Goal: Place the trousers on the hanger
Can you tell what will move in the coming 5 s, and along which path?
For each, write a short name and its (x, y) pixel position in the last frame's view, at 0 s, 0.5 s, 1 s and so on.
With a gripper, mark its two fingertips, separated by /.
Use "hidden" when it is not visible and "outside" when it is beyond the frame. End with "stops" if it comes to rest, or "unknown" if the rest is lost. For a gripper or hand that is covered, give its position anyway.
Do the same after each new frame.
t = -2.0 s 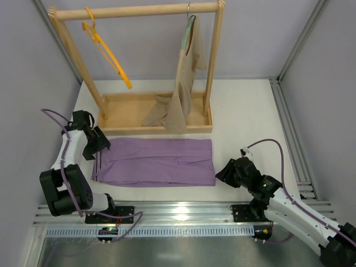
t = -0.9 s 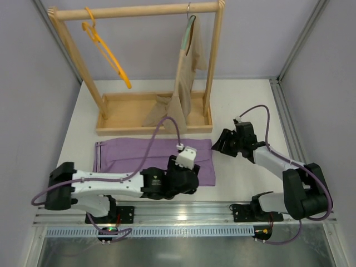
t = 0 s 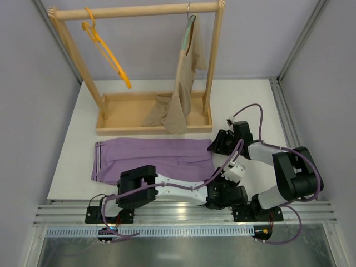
purple trousers: (154, 162) (154, 162) (154, 163) (157, 163) (161, 164) (161, 164) (161, 164) (161, 163) stops
robot's left gripper: (216, 178)/(225, 184) (213, 182)/(213, 182) (204, 187)/(204, 187) (210, 195)/(210, 195) (214, 198)/(214, 198) (211, 182)/(222, 186) (152, 148)/(165, 144) (106, 160)/(116, 150) (108, 162)/(117, 154) (130, 143)/(130, 143) (168, 149)/(168, 149)
robot's right gripper: (208, 149)/(213, 151) (208, 149)/(213, 151) (210, 152)/(210, 152) (214, 147)/(214, 147) (215, 144)/(219, 146) (221, 154)/(228, 157) (220, 165)/(226, 169) (220, 165)/(220, 165) (219, 155)/(226, 158) (219, 146)/(230, 150) (188, 167)/(200, 164)

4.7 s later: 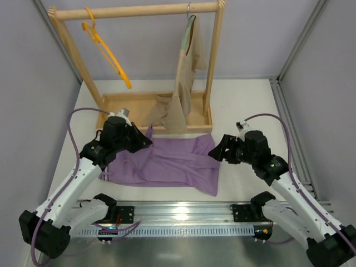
purple trousers: (162, 161) (162, 161) (162, 161) (162, 161) (162, 161) (162, 161) (162, 161) (163, 161) (182, 159) (191, 157) (192, 155)
robot's left gripper: (151, 142)/(151, 142) (176, 145)/(176, 145) (190, 150)/(190, 150) (200, 150)/(201, 150) (201, 151)/(208, 148) (184, 156)/(193, 154) (167, 163)/(176, 160) (151, 164)/(160, 159) (122, 168)/(130, 158) (108, 173)/(114, 163) (97, 172)/(103, 162)
robot's right gripper: (209, 154)/(220, 155) (176, 172)/(190, 169) (189, 164)/(202, 164) (181, 167)/(195, 167) (191, 168)/(205, 169) (199, 164)/(211, 167) (188, 166)/(199, 168) (202, 150)/(202, 150) (271, 136)/(271, 136) (300, 133)/(300, 133) (314, 131)/(314, 131)

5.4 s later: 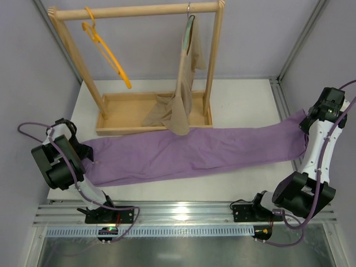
robot's left gripper: (85, 171)/(91, 161) (79, 179)/(86, 167) (78, 185)/(83, 172) (82, 188)/(82, 188) (73, 183)/(73, 183) (74, 181)/(78, 168) (82, 188)/(83, 175) (85, 187)/(85, 187) (74, 184)/(74, 184) (80, 190)/(81, 178) (86, 184)/(86, 183)
robot's right gripper: (308, 133)/(308, 133) (301, 134)/(301, 134) (300, 132)/(300, 132) (302, 134)/(302, 134) (305, 135)/(305, 135) (302, 133)/(302, 133) (300, 132)/(300, 132) (300, 132)/(300, 132) (305, 134)/(305, 134) stops

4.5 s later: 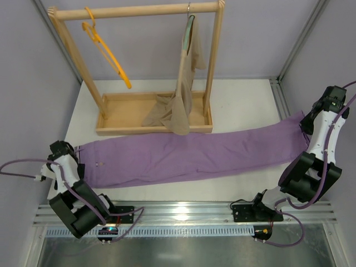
purple trousers: (190, 156) (190, 156) (189, 157) (189, 159) (186, 159) (180, 158) (173, 158) (162, 159) (152, 160) (144, 161) (145, 161)
robot's left gripper: (80, 190)/(82, 178) (86, 184)/(86, 183) (80, 184)/(80, 184) (76, 187)/(76, 186) (75, 183)/(76, 172) (74, 173)/(77, 161) (76, 162)/(80, 149) (91, 150)/(96, 137) (91, 153)/(97, 139) (88, 157)/(96, 143) (109, 158)/(117, 147)
robot's right gripper: (305, 132)/(305, 132) (304, 132)/(304, 132) (304, 134)/(304, 134) (306, 137)/(306, 137) (297, 130)/(297, 130) (269, 124)/(269, 124) (250, 117)/(250, 117) (214, 131)/(214, 131) (154, 141)/(154, 141) (126, 158)/(137, 157) (194, 152)/(205, 154)

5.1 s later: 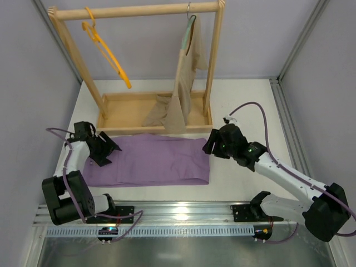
purple trousers: (145, 161) (147, 159) (149, 158) (150, 157) (150, 157) (143, 157) (138, 157) (136, 158) (162, 158) (179, 158) (185, 159)
robot's left gripper: (112, 161)/(120, 150) (119, 165)/(126, 156) (123, 162)/(128, 155) (130, 159)/(130, 158) (121, 146)/(121, 146) (99, 153)/(99, 153) (80, 150)/(80, 150) (77, 162)/(86, 155) (89, 152)/(98, 142) (120, 150)/(129, 141) (132, 148)/(138, 139)
robot's right gripper: (203, 149)/(214, 151) (205, 146)/(216, 151) (206, 149)/(217, 154) (207, 149)/(218, 155) (207, 149)/(219, 156) (203, 147)/(215, 153) (186, 152)/(198, 155) (183, 153)/(191, 155) (215, 155)/(215, 155) (238, 156)/(238, 156) (239, 157)/(240, 157)

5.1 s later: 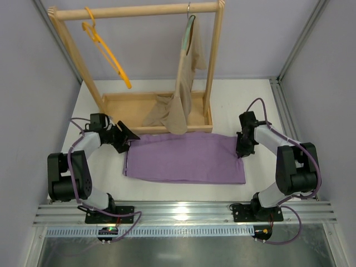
robot's left gripper: (133, 147)/(139, 138) (137, 136)/(141, 128) (131, 134)/(134, 129) (128, 146)/(135, 138) (135, 155)/(140, 146) (136, 152)/(140, 145) (139, 144)/(142, 138) (143, 145)/(144, 143) (138, 137)/(139, 135) (120, 139)/(128, 131) (129, 156)/(138, 148)
robot's right gripper: (239, 157)/(240, 157) (239, 157)/(239, 157) (240, 158)/(240, 158) (242, 157)/(243, 157) (242, 156)/(243, 157) (242, 156)/(243, 156) (242, 157)/(242, 157) (241, 157)/(242, 157) (241, 157)/(241, 158) (241, 157)/(244, 158) (225, 143)/(235, 146)

